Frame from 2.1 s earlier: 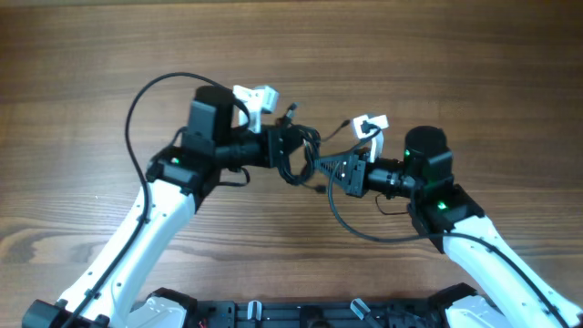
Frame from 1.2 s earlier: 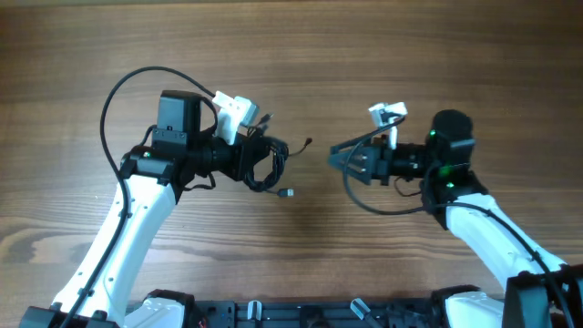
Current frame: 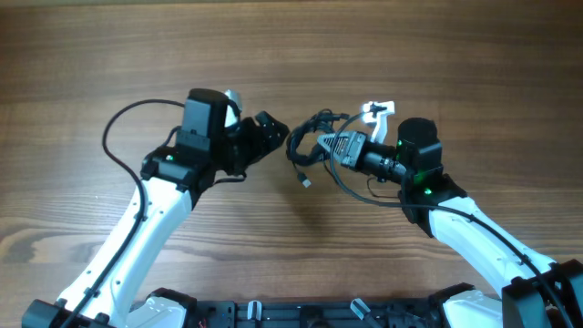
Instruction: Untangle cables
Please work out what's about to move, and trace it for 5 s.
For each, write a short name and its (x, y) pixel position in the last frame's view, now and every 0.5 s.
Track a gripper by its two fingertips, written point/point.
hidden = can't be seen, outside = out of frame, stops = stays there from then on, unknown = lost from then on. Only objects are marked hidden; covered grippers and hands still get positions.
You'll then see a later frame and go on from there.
black cable bundle: (311, 141) (295, 132) (263, 126) (272, 139) (275, 140) (272, 131) (270, 123) (275, 124) (289, 133) (295, 142) (279, 149)
robot's left gripper: (262, 149)/(288, 131) (296, 154)/(302, 148) (244, 132)/(245, 132) (268, 140)/(269, 139) (263, 138)/(264, 137) (276, 144)/(277, 144) (256, 126)/(256, 126) (261, 127)/(262, 126) (276, 136)/(276, 136) (286, 140)/(286, 140) (261, 151)/(262, 151)
robot's right gripper: (320, 138)/(321, 138) (317, 135)/(317, 135) (323, 132)/(333, 134) (300, 133)/(311, 128) (296, 137)/(307, 135) (303, 132)/(316, 133) (307, 125)/(321, 127) (304, 123)/(317, 124) (306, 118)/(317, 121) (343, 120)/(358, 135) (380, 114)/(404, 126)

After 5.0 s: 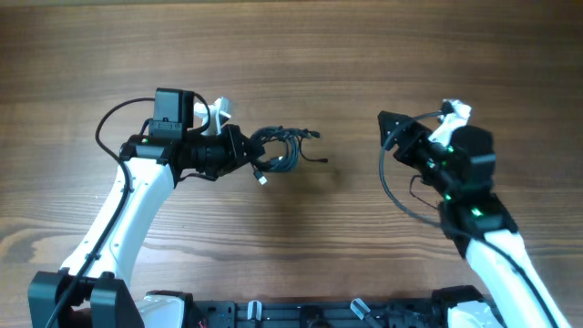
black cable bundle: (279, 149) (300, 175) (314, 189) (317, 186) (326, 181) (331, 164) (320, 148) (314, 135) (319, 130) (324, 132) (329, 138)
robot's left gripper: (261, 151)/(262, 151) (287, 163)/(288, 163) (296, 173)/(297, 173) (300, 170)/(302, 171) (304, 170)/(314, 174) (308, 165)/(331, 152) (302, 160)/(303, 159) (309, 127)/(310, 126) (315, 134)/(317, 134) (317, 130)/(319, 129) (309, 136)/(311, 135)
robot's right gripper: (380, 114)/(404, 126) (366, 139)/(390, 139) (340, 169)/(354, 163) (335, 173)/(340, 164) (323, 178)/(323, 178) (331, 144)/(331, 144) (341, 137)/(349, 146) (338, 172)/(339, 164) (350, 158)/(351, 148) (338, 180)/(338, 179) (340, 168)/(340, 168)

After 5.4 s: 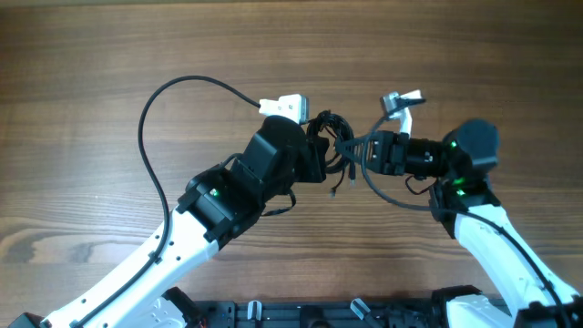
black cable bundle: (332, 143) (336, 139) (335, 136) (310, 123) (283, 121) (273, 135) (278, 141) (288, 149) (289, 151) (306, 149) (303, 144)
robot's left gripper: (323, 142)/(325, 142) (330, 134)/(332, 135) (345, 140)/(347, 141) (306, 116)/(308, 116) (278, 109)/(277, 107) (258, 131)/(258, 129) (269, 141)/(268, 139) (267, 145)/(267, 143) (270, 149)/(270, 147) (291, 146)/(291, 144) (295, 139)/(295, 137)
robot's right gripper: (337, 147)/(337, 147) (337, 143)/(337, 143) (337, 144)/(337, 145) (398, 129)/(393, 127) (373, 139)/(370, 160) (303, 164)/(312, 187) (297, 143)/(298, 169) (288, 172)/(299, 208) (283, 160)/(290, 195) (290, 150)/(292, 187) (294, 173)/(310, 199)

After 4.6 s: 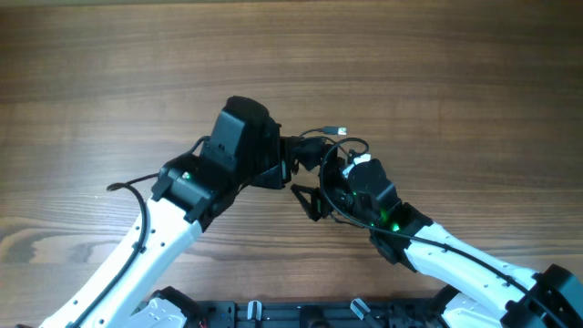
black cable bundle: (310, 149) (297, 137) (277, 125) (280, 146) (301, 170) (319, 185) (325, 161) (328, 141) (318, 139) (324, 145) (326, 145)
robot's left gripper: (297, 146)/(297, 144) (295, 135)/(295, 133) (272, 115)/(272, 112) (282, 145)/(283, 145) (312, 183)/(312, 184) (320, 182)/(324, 191) (283, 148)/(316, 128) (324, 146)/(325, 146) (298, 130)/(299, 130) (322, 147)/(322, 147) (319, 141)/(319, 141)
robot's right gripper: (291, 150)/(293, 186) (298, 183)/(317, 208) (309, 197)/(336, 224) (341, 154)/(365, 161) (326, 186)/(330, 165) (326, 176)/(326, 175) (340, 133)/(340, 134) (339, 139)/(339, 140) (362, 138)/(368, 139) (359, 153)/(362, 145) (356, 159)/(356, 159)

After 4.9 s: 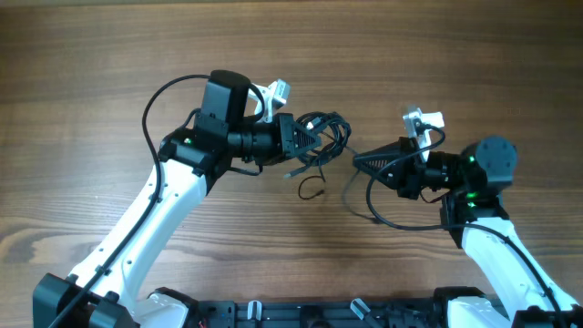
black cable bundle: (322, 143) (342, 155) (343, 150) (340, 144) (340, 152) (340, 159) (326, 150) (301, 141) (310, 150) (332, 165) (344, 183)
robot's left gripper: (318, 141)/(318, 141) (336, 154)/(337, 154) (331, 139)/(332, 139) (339, 153)/(339, 153) (345, 157)/(345, 157) (353, 161)/(353, 161) (319, 129)/(319, 129) (296, 124)/(296, 124) (301, 131)/(301, 131) (339, 178)/(339, 178) (349, 190)/(349, 190)
robot's right gripper: (354, 161)/(354, 161) (367, 123)/(367, 123) (356, 146)/(356, 146) (343, 157)/(343, 157) (349, 149)/(349, 149) (331, 155)/(332, 154) (376, 139)/(381, 137) (358, 158)/(362, 160) (358, 146)/(367, 145) (369, 157)/(374, 137) (368, 181)/(365, 158)

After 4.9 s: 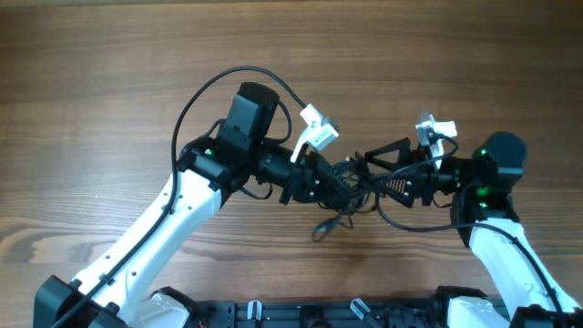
black cable bundle: (347, 188) (335, 170) (341, 171) (343, 160) (341, 149) (340, 149) (339, 154) (338, 159) (336, 159) (316, 133) (297, 117)
robot's left gripper: (352, 194)/(352, 195) (341, 178)/(341, 178) (351, 185)/(351, 185) (343, 161)/(353, 169) (337, 150)/(349, 151) (327, 149)/(336, 149) (324, 153)/(331, 155) (314, 149)/(319, 150) (313, 157)/(314, 157) (292, 137)/(293, 137) (280, 131)/(280, 131)
robot's right gripper: (369, 179)/(366, 157) (368, 177)/(365, 159) (350, 173)/(350, 162) (357, 152)/(357, 152) (360, 144)/(360, 144) (358, 149)/(358, 149) (355, 161)/(355, 160) (359, 160)/(359, 160) (359, 162)/(359, 161) (355, 164)/(363, 159) (298, 180)/(317, 175)

